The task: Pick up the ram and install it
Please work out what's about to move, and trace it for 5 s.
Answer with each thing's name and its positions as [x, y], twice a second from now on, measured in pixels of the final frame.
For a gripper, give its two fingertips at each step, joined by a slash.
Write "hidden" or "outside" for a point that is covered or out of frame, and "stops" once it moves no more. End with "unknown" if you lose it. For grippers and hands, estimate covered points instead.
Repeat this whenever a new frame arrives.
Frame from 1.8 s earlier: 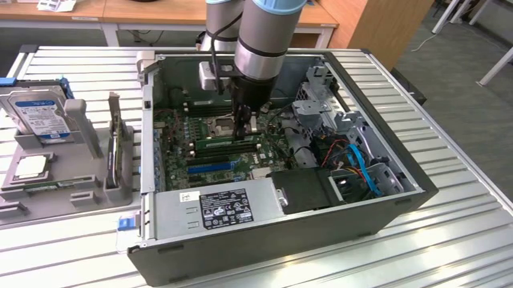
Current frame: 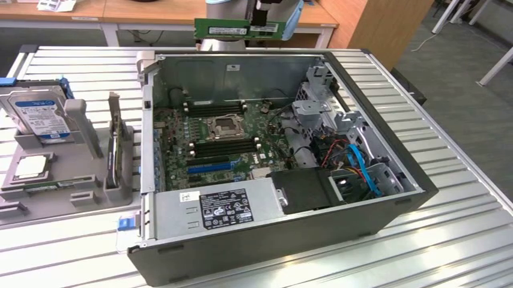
green RAM stick: [240, 30] [239, 33] [239, 36] [239, 39] [238, 43] [238, 46] [238, 50] [237, 54] [237, 57] [236, 60] [236, 62]
black robot gripper: [258, 26]/[257, 23] [258, 29]/[257, 26] [257, 33]/[256, 30] [256, 36]/[256, 33] [256, 40]/[255, 37] [255, 44]/[255, 41] [255, 48]/[254, 45] [254, 51]/[254, 48] [254, 55]/[253, 51] [253, 58]/[252, 54] [253, 60]/[252, 57]

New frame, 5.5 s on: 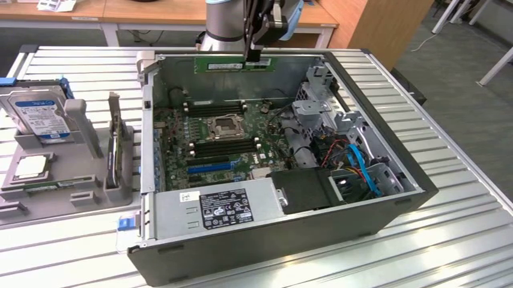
green RAM stick: [236, 65] [236, 67] [236, 69] [235, 70] [235, 71] [235, 73] [235, 74] [235, 77] [235, 79] stops
black robot gripper: [252, 62]/[252, 59] [252, 64]/[251, 61] [252, 66]/[251, 63] [252, 68]/[251, 64] [252, 69]/[251, 66] [251, 70]/[250, 67] [251, 72]/[250, 69] [251, 74]/[250, 71] [250, 76]/[249, 73] [250, 78]/[249, 75] [250, 80]/[249, 77]

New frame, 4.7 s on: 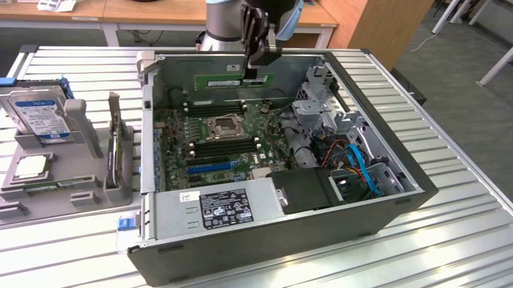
green RAM stick: [234, 82] [234, 84] [234, 86] [234, 87] [234, 89] [233, 91] [233, 92] [233, 93] [232, 95] [232, 97] [232, 100]
black robot gripper: [250, 79]/[249, 76] [250, 81]/[249, 78] [249, 83]/[248, 80] [249, 85]/[248, 82] [249, 87]/[248, 83] [249, 88]/[248, 85] [248, 90]/[247, 87] [248, 91]/[247, 88] [248, 92]/[247, 89] [247, 94]/[247, 91] [247, 98]/[246, 94]

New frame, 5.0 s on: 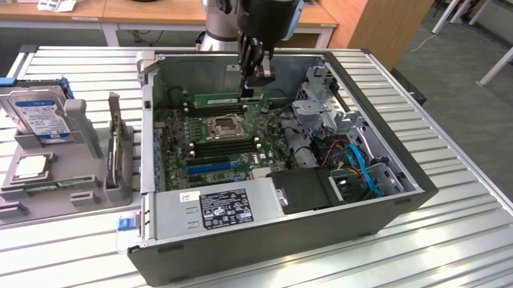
green RAM stick: [232, 100] [231, 103] [231, 106] [230, 109] [230, 112] [230, 114] [229, 117] [229, 119] [229, 121] stops
black robot gripper: [247, 98]/[246, 94] [246, 101]/[246, 97] [246, 104]/[245, 100] [245, 107]/[244, 104] [245, 110]/[244, 107] [244, 112]/[244, 109] [244, 115]/[243, 112] [243, 117]/[243, 114] [243, 119]/[243, 116] stops

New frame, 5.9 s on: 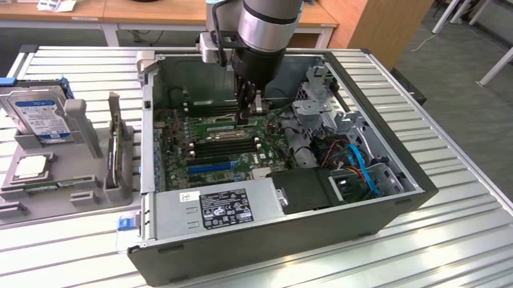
green RAM stick: [228, 126] [227, 128] [227, 130] [227, 132] [227, 133] [226, 135] [226, 137] stops
black robot gripper: [242, 125]/[242, 122] [242, 126]/[242, 123] [242, 128]/[242, 125] [241, 129]/[241, 127] [241, 131]/[241, 128] [241, 133]/[241, 130] [240, 134]/[240, 132] stops

